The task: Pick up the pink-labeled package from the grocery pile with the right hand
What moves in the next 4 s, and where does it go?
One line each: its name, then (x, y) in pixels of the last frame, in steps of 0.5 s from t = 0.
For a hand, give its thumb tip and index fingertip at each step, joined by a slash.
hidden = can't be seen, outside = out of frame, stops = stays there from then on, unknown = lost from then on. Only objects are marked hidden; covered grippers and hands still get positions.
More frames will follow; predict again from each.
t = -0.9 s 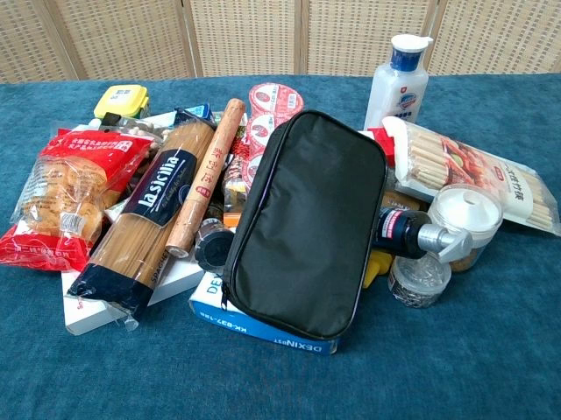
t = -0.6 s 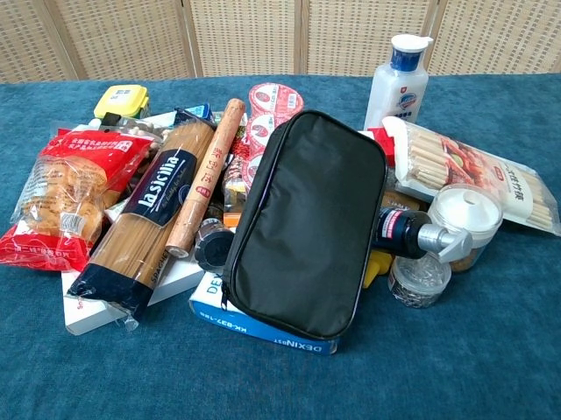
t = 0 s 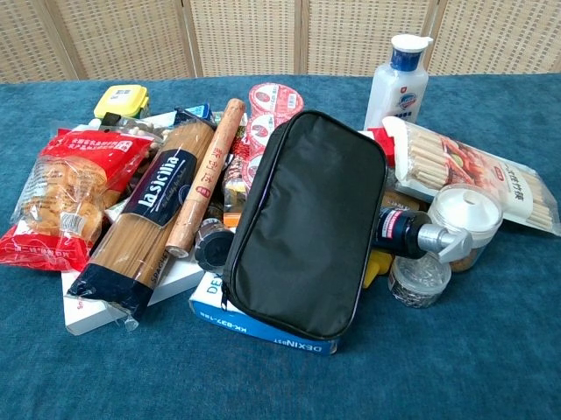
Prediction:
pink-labeled package of bamboo chopsticks: (471, 173) (471, 173) (471, 173) (471, 173) (470, 173) (468, 169) (486, 153) (535, 117) hidden
white soap bottle with blue collar: (395, 94) (395, 94) (395, 94) (395, 94) (395, 94) (395, 94) (385, 89) (362, 102) (357, 106)
five-fingered robot hand: outside outside (551, 194)/(501, 110) (533, 198)/(484, 118) (507, 208)/(460, 134) (481, 193)/(435, 127) (475, 161)/(451, 108) (526, 125)/(508, 75) outside

